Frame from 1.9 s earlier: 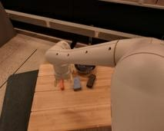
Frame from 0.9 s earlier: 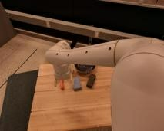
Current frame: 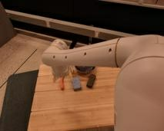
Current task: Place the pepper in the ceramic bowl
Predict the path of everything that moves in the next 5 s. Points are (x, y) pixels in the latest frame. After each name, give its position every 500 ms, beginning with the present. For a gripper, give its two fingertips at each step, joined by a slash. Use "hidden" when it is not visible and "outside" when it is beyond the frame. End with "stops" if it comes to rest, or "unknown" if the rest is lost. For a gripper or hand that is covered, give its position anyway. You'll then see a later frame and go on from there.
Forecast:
red chili pepper: (62, 82) (62, 82) (62, 82) (62, 82) (62, 82) (62, 82) (62, 82) (62, 82) (62, 82) (63, 81) (65, 80)
robot's right gripper: (56, 83)/(72, 80) (50, 76)/(66, 71) (51, 77)/(67, 73) (54, 81)/(68, 78) (54, 81)/(68, 78) (56, 80)/(70, 76) (57, 83)/(69, 80) (54, 85)/(66, 82) (59, 85)/(65, 84) (61, 83)/(62, 82) (61, 81)/(62, 80)

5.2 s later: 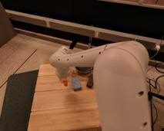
red chili pepper: (65, 79) (73, 79) (73, 79) (86, 71) (90, 66) (90, 63) (90, 61) (88, 60) (85, 62) (83, 62) (83, 63)
robot's right gripper: (65, 81)/(66, 81) (73, 81)/(74, 81) (73, 81)/(74, 81) (87, 71)/(88, 71) (89, 65)/(90, 65) (89, 63)/(90, 63) (90, 62)/(91, 62) (87, 62)/(88, 62) (83, 64)/(84, 64) (79, 64)/(87, 65) (77, 63)/(90, 65)

